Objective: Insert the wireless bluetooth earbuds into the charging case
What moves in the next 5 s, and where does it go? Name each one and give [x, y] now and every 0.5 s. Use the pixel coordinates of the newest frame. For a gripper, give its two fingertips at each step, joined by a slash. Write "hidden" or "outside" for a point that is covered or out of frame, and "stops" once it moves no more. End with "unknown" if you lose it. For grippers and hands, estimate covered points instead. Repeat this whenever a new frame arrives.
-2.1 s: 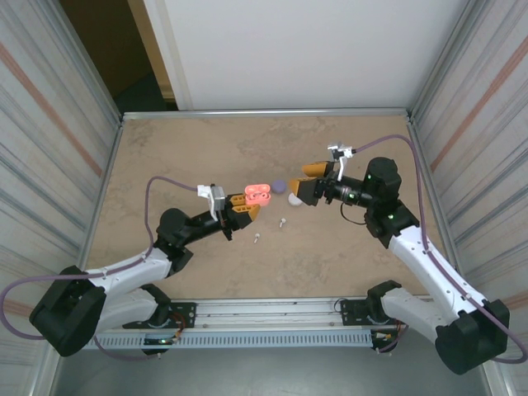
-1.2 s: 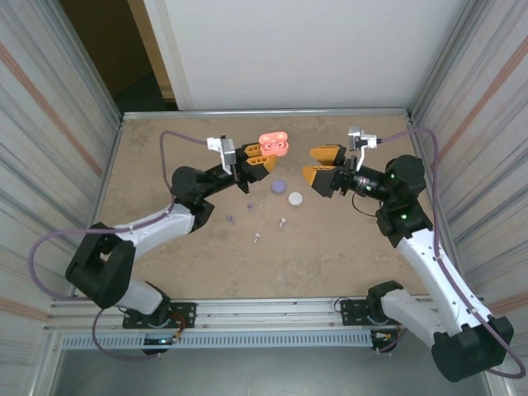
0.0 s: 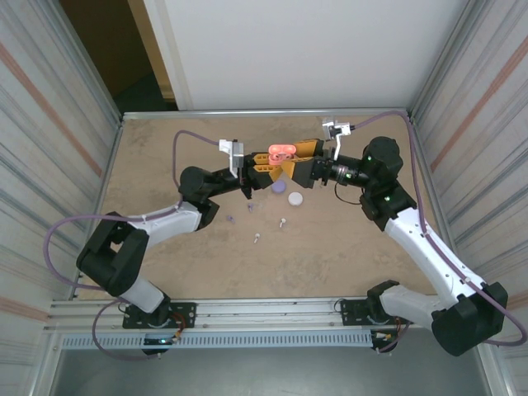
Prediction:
pink charging case: [282, 155] [282, 155] [282, 157] [282, 160] [279, 159] [262, 156] [245, 153] [242, 161] [243, 171] [244, 177] [244, 179]
robot's left gripper: [281, 163]/[282, 168] [281, 163]/[282, 168] [281, 163]/[282, 168] [281, 164]/[282, 169] [280, 163]/[280, 168] [260, 153]/[262, 157] [243, 158]/[245, 160] [240, 164]/[242, 165] [241, 176]/[245, 175] [242, 181]/[245, 181] [242, 183]/[245, 182]
robot's right gripper: [284, 162]/[290, 148] [281, 165]/[288, 148] [279, 168]/[286, 148] [279, 171]/[285, 149] [280, 170]/[288, 148] [297, 157]/[312, 146] [298, 160]/[314, 155] [297, 163]/[314, 160] stops

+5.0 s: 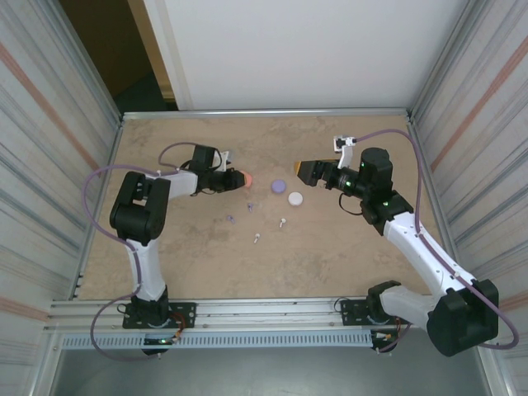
robot's left gripper: [242, 183]/[245, 182] [242, 182]/[245, 181] [239, 183]/[245, 182] [236, 180]/[245, 178] [224, 161]/[236, 163] [206, 159]/[222, 162] [196, 159]/[216, 162] [188, 159]/[215, 163] stops
robot's right gripper: [297, 164]/[314, 163] [297, 165]/[314, 164] [301, 166]/[319, 165] [306, 172]/[326, 170] [301, 170]/[321, 159] [301, 187]/[309, 156] [298, 194]/[295, 165] [291, 197]/[283, 170] [284, 194]/[276, 169] [282, 194]/[274, 174] [282, 196]/[275, 178]

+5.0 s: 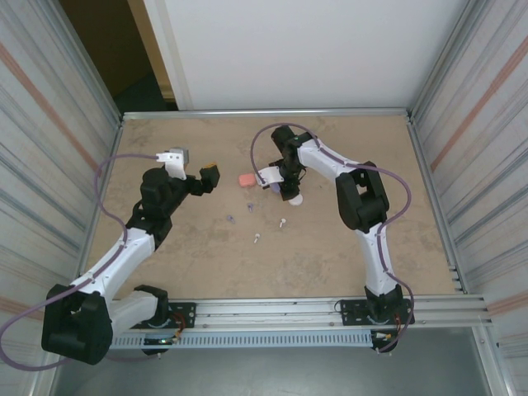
purple round charging case: [279, 186] [279, 186] [278, 185] [276, 184] hidden hidden [285, 165] [284, 165] [282, 165] [276, 165] [270, 165]
robot's left gripper: [188, 162]/[215, 165] [188, 162]/[215, 165] [189, 162]/[215, 166] [189, 162]/[216, 166] [198, 157]/[221, 161] [227, 152]/[243, 161] [256, 157]/[269, 168] [274, 161]/[284, 171] [281, 165]/[288, 171] [286, 167]/[288, 169] [276, 167]/[278, 170]
robot's right gripper: [282, 196]/[275, 178] [280, 192]/[273, 176] [280, 194]/[275, 181] [277, 190]/[273, 179] [278, 173]/[278, 159] [280, 174]/[284, 159] [283, 173]/[288, 157] [283, 173]/[288, 157] [283, 173]/[288, 156] [284, 171]/[290, 154] [287, 178]/[297, 153]

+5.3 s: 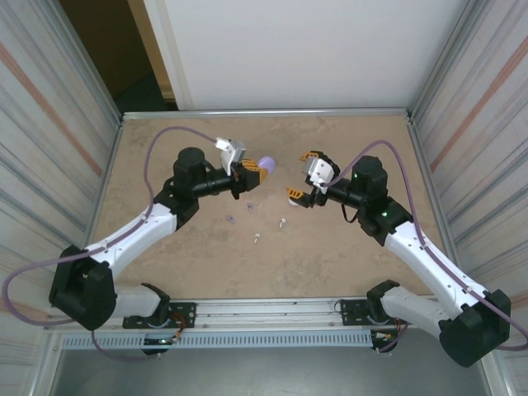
purple round charging case: [266, 165] [262, 171] [262, 173] [262, 174] [262, 175] [262, 175] [261, 174] [261, 174] [250, 170] [235, 167] [224, 165]
robot's left gripper: [264, 169]/[266, 172] [260, 174]/[263, 178] [259, 177]/[261, 182] [260, 178]/[262, 183] [260, 178]/[262, 183] [260, 178]/[262, 182] [261, 179]/[263, 184] [261, 180]/[263, 185] [251, 175]/[254, 180] [235, 173]/[238, 177] [225, 171]/[228, 175]
robot's right gripper: [288, 186]/[300, 160] [283, 184]/[296, 160] [276, 181]/[286, 160] [266, 182]/[276, 162] [265, 177]/[276, 158] [265, 174]/[275, 156] [263, 169]/[275, 151] [264, 168]/[275, 150] [272, 168]/[286, 150] [282, 174]/[298, 159] [282, 184]/[299, 173]

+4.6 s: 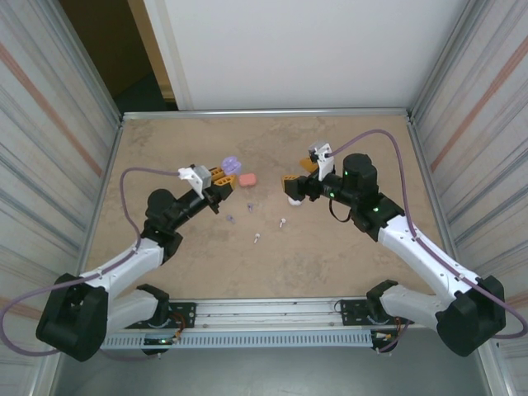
purple round charging case: [232, 167] [221, 165] [212, 167] [213, 169] [213, 171] [212, 172] [212, 172] [212, 172] [213, 172] [213, 173] [220, 172]
robot's left gripper: [231, 172]/[235, 176] [223, 171]/[227, 175] [213, 173]/[217, 178] [216, 176]/[219, 180] [214, 177]/[217, 182] [214, 177]/[217, 182] [214, 178]/[218, 183] [214, 178]/[218, 183] [214, 178]/[218, 183] [214, 178]/[218, 183] [221, 178]/[224, 182]
robot's right gripper: [283, 177]/[300, 163] [281, 185]/[298, 176] [251, 203]/[265, 196] [233, 213]/[247, 206] [228, 216]/[239, 210] [225, 214]/[232, 209] [225, 216]/[232, 212] [227, 218]/[233, 214] [228, 218]/[231, 216] [232, 217]/[235, 215] [253, 193]/[256, 191]

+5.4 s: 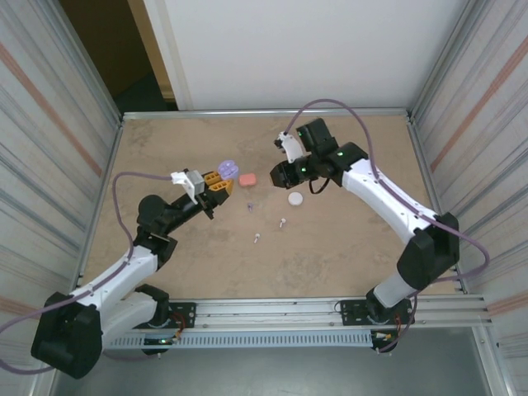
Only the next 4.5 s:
purple round charging case: [228, 171] [244, 174] [253, 176] [256, 178] stops
robot's left gripper: [229, 176]/[232, 180] [245, 179]/[247, 183] [253, 181]/[254, 186] [256, 184]/[257, 188] stops
robot's right gripper: [271, 179]/[274, 178] [278, 169]/[281, 167] [274, 164]/[276, 161] [261, 171]/[264, 167] [255, 173]/[258, 168] [255, 175]/[258, 171] [256, 176]/[258, 171] [255, 179]/[258, 174] [254, 183]/[259, 172] [258, 183]/[272, 160]

